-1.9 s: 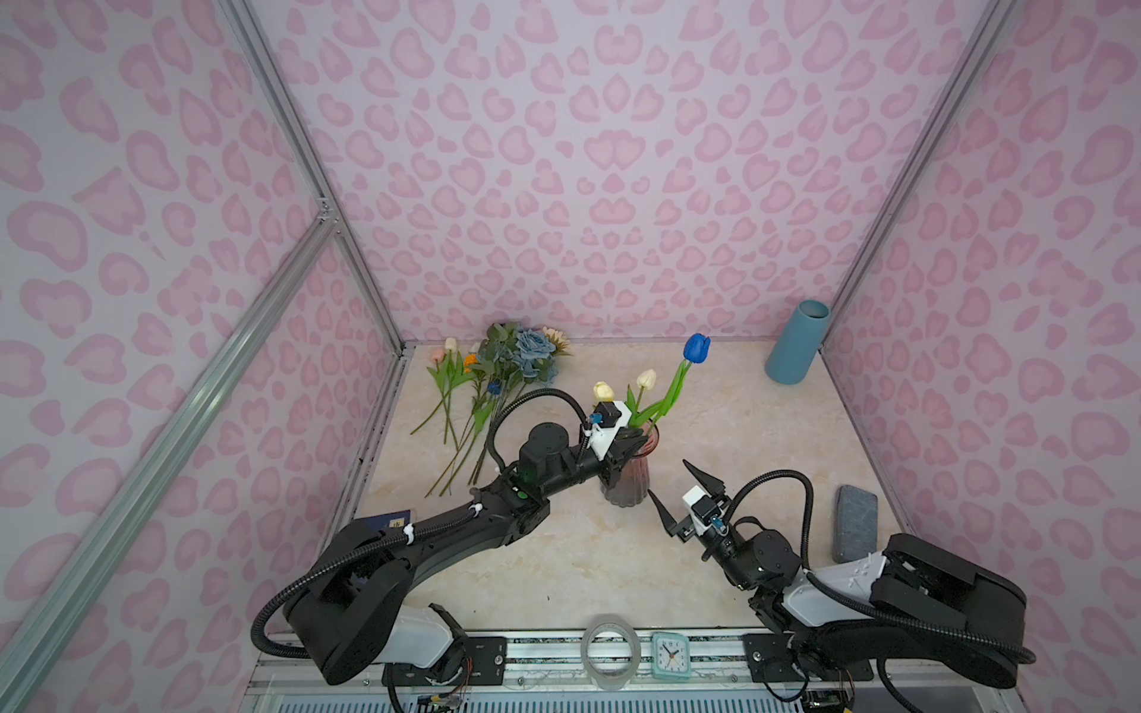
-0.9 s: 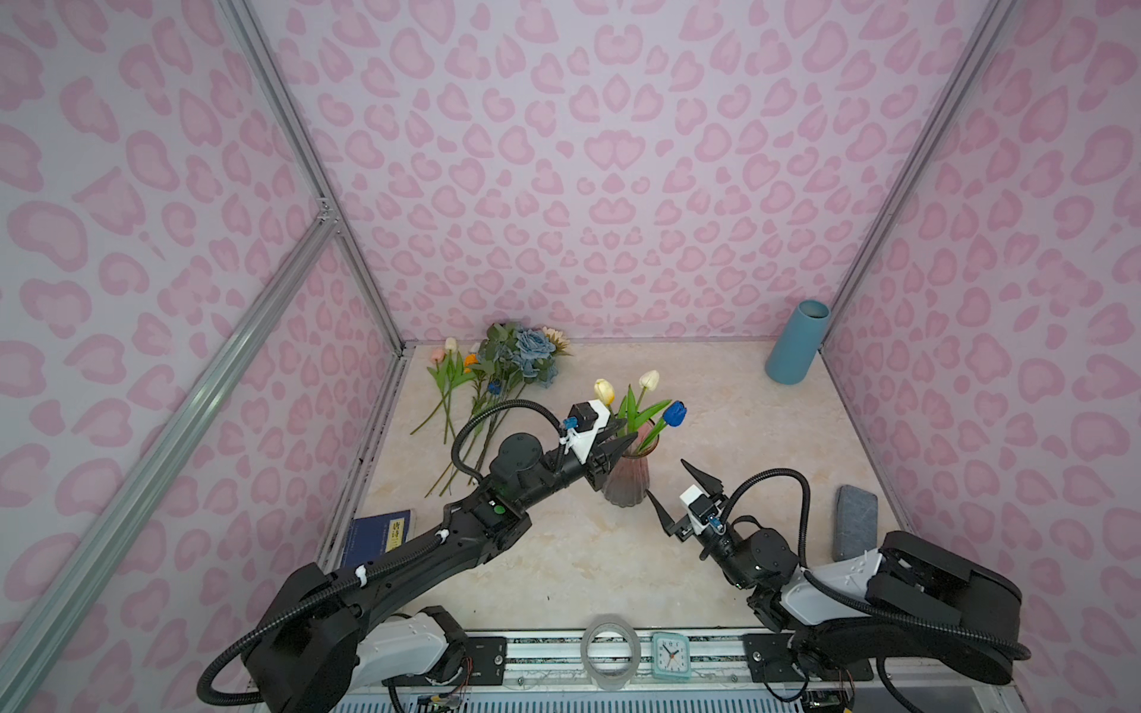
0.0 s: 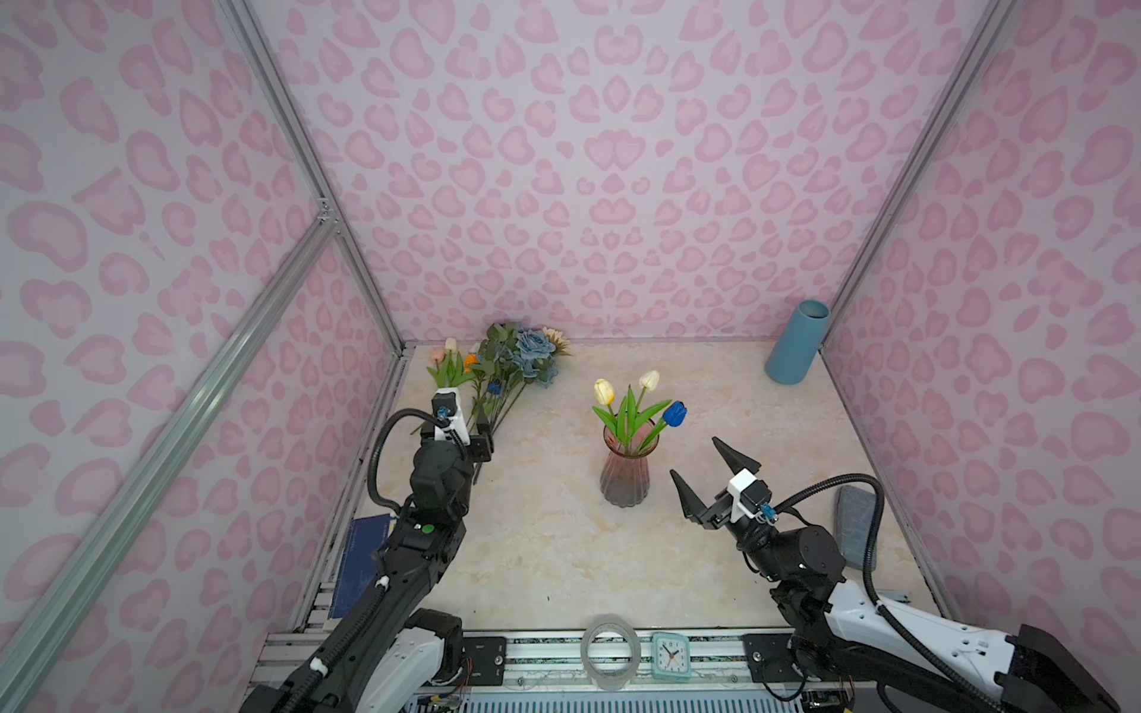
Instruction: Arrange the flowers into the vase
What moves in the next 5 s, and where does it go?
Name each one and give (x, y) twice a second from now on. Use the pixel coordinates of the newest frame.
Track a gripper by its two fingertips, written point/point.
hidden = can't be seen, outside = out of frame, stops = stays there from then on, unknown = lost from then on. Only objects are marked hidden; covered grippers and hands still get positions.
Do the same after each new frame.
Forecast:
robot's left gripper: (446, 407)/(481, 405) (418, 410)/(447, 403) (436, 408)/(451, 408) (433, 412)/(447, 416) (443, 408)/(445, 409) (436, 400)/(452, 405) (447, 400)/(451, 402) (449, 395)/(450, 396) (440, 393)/(459, 400) (449, 394)/(458, 398) (451, 402)/(452, 402)

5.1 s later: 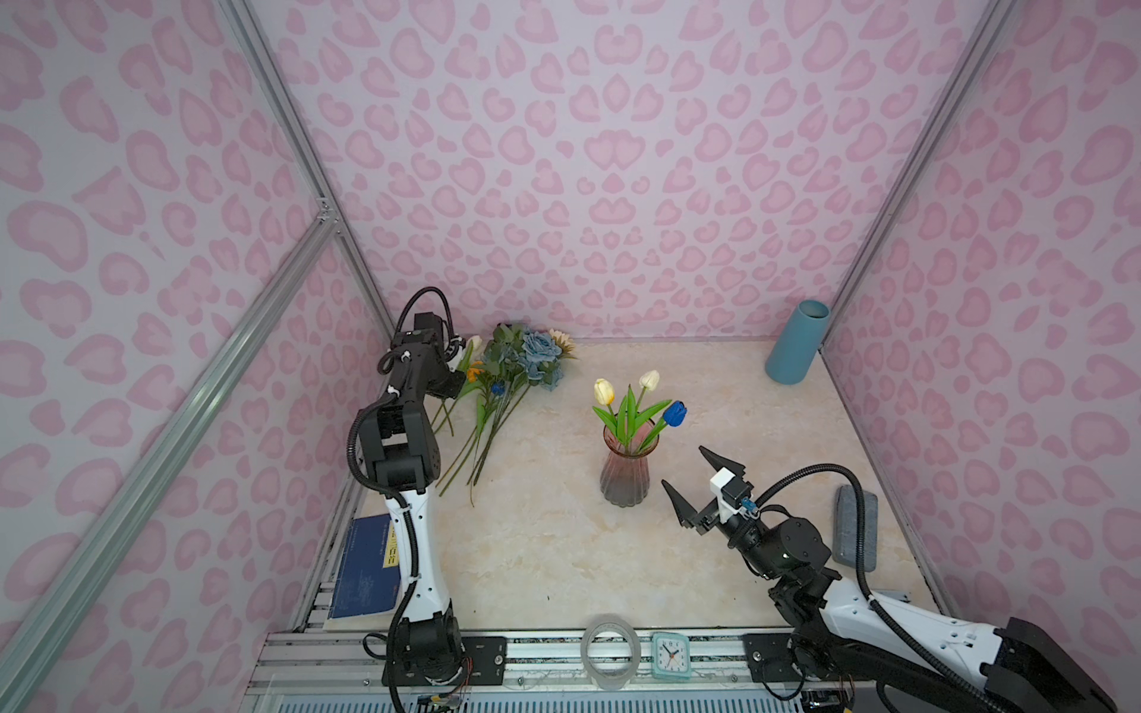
cream tulip: (456, 380) (453, 363) (487, 334) (537, 334) (574, 365) (622, 376) (644, 378) (640, 393) (637, 414) (643, 440) (645, 446)
robot's left gripper: (449, 395)/(450, 395) (443, 381)/(444, 382) (482, 354)/(483, 354) (558, 377)/(559, 377) (584, 403)/(586, 404) (627, 410)/(628, 411) (647, 399)/(648, 400) (637, 410)/(637, 411) (623, 413)/(632, 423) (611, 423)/(624, 438) (528, 392)/(565, 413)

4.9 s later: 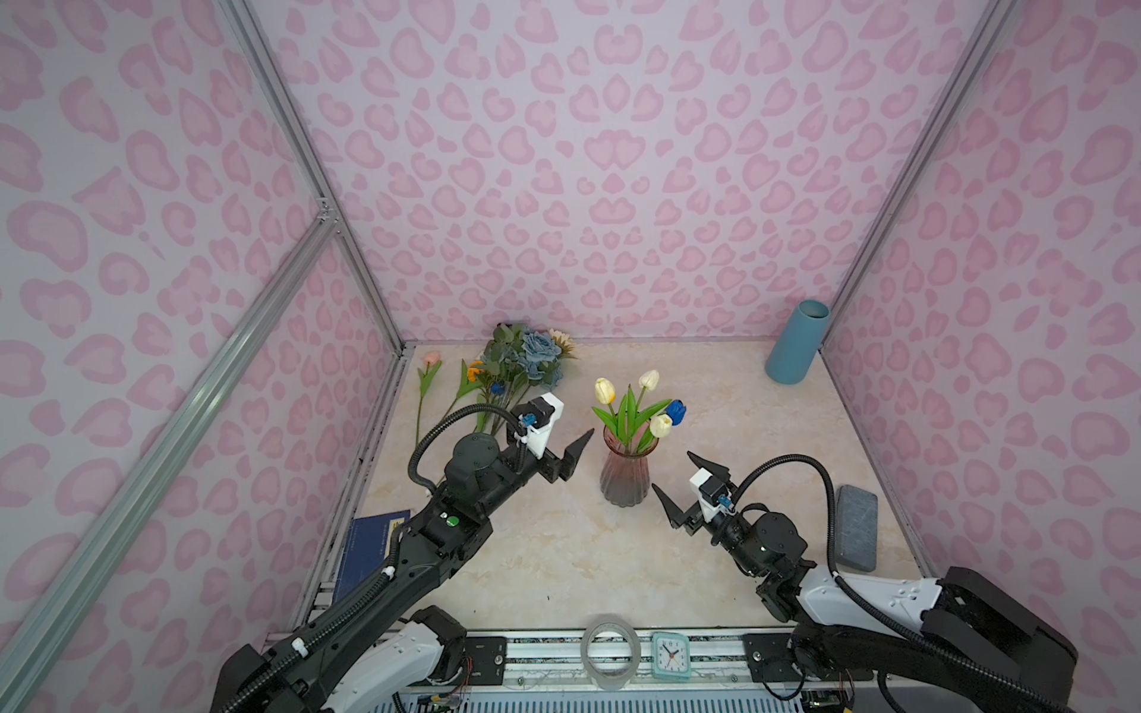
pink tulip: (424, 397) hidden (424, 397) (424, 397) (423, 396) (425, 374) (459, 347) (520, 355) (568, 371) (604, 367) (627, 366)
robot's left gripper: (556, 400)/(591, 429) (429, 389)/(460, 385) (405, 416)/(421, 413) (409, 405)/(425, 404) (416, 410)/(418, 410) (411, 389)/(413, 389) (466, 371)/(467, 371) (526, 384)/(528, 385) (562, 407)/(564, 409) (606, 392)/(607, 393) (629, 385)/(630, 386)

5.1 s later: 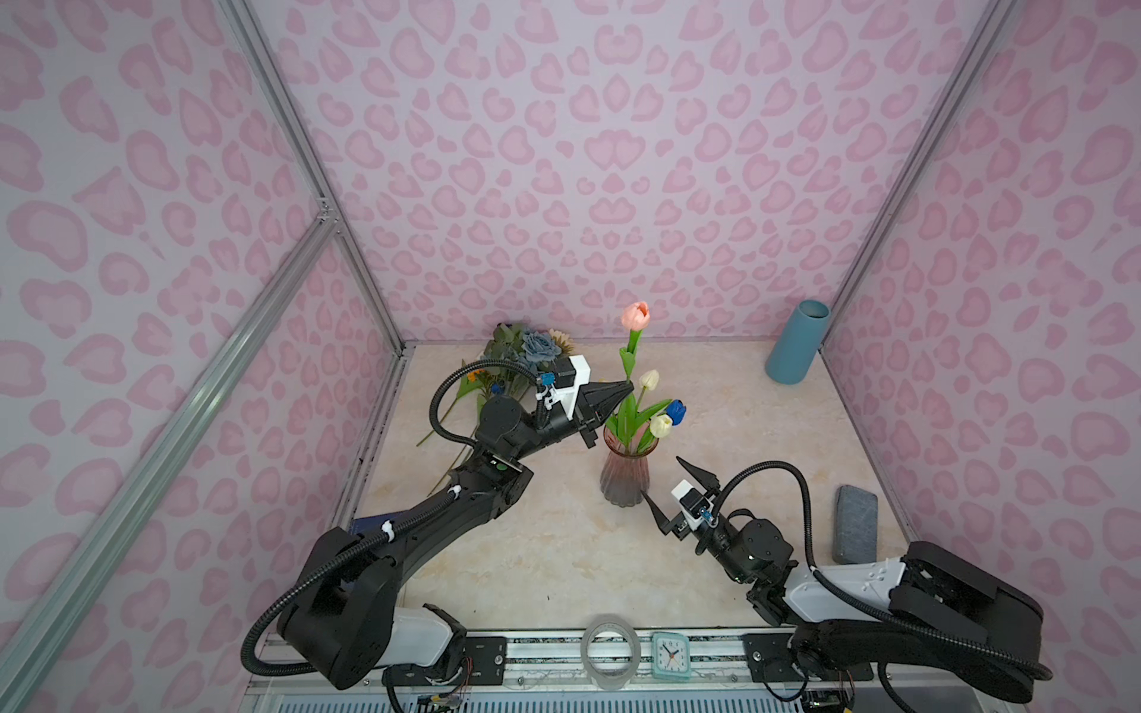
pink tulip: (631, 365) (635, 374) (638, 394) (626, 414) (613, 433) (618, 445) stops
robot's left gripper: (632, 385)/(632, 387) (633, 394)/(634, 396) (633, 407)/(637, 413) (626, 420)/(631, 428) (614, 415)/(624, 424) (587, 408)/(623, 443) (545, 389)/(580, 423) (430, 377)/(471, 383) (425, 394)/(453, 397) (437, 414)/(455, 417) (447, 419)/(448, 420)

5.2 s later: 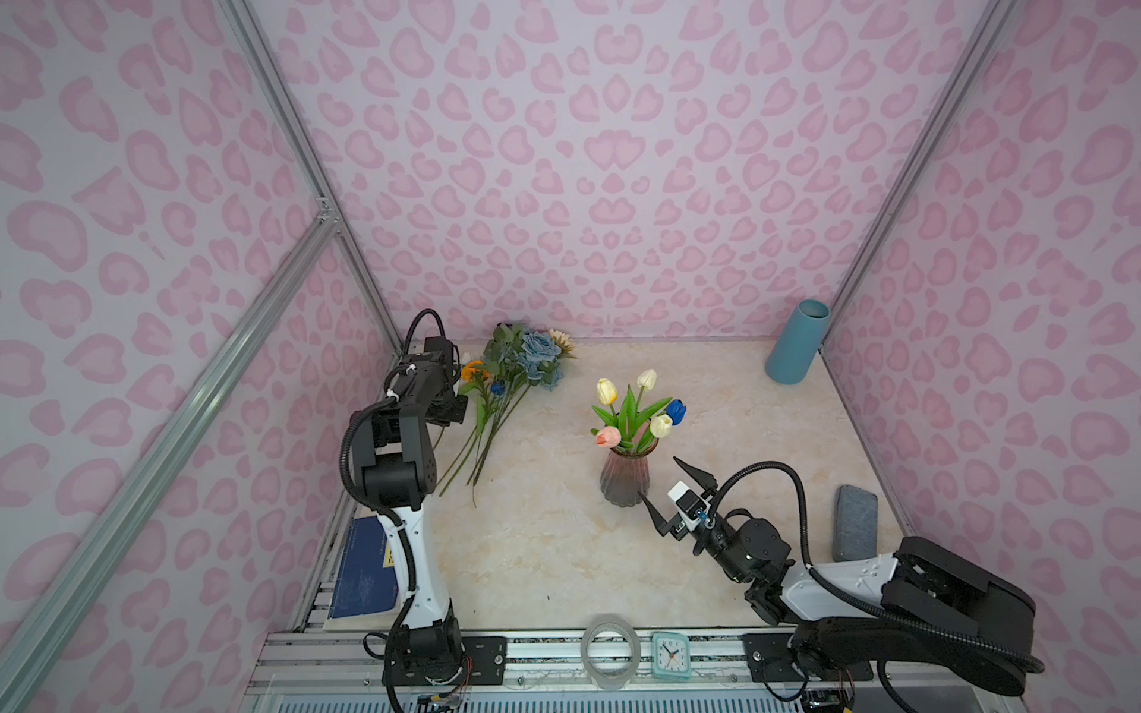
white tulip: (451, 399) (439, 403) (440, 362) (477, 373) (523, 389) (590, 417) (640, 408) (645, 377) (655, 376) (651, 395) (637, 424)
robot's left gripper: (445, 424)/(446, 424) (437, 422)/(438, 422) (443, 403)/(445, 403) (476, 413)/(477, 413) (530, 425)/(531, 425) (597, 452)/(598, 453) (645, 436)/(646, 437) (634, 407)/(635, 409) (645, 405)/(646, 406) (639, 402)/(651, 414) (629, 422)/(640, 433)

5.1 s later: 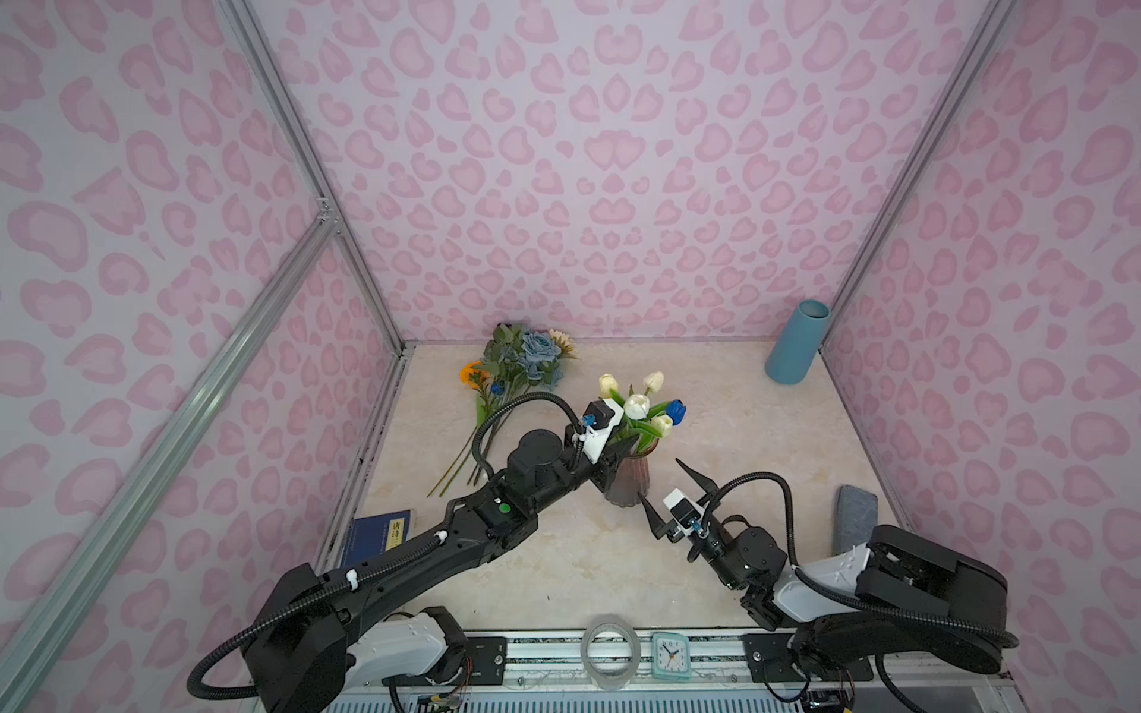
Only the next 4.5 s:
robot's left gripper: (627, 424)/(639, 436) (607, 422)/(626, 440) (534, 388)/(563, 406) (485, 413)/(495, 412) (474, 434)/(483, 434) (468, 443)/(476, 443) (470, 443)/(478, 444) (477, 442)/(478, 442) (484, 436)/(485, 436) (473, 431)/(474, 431)

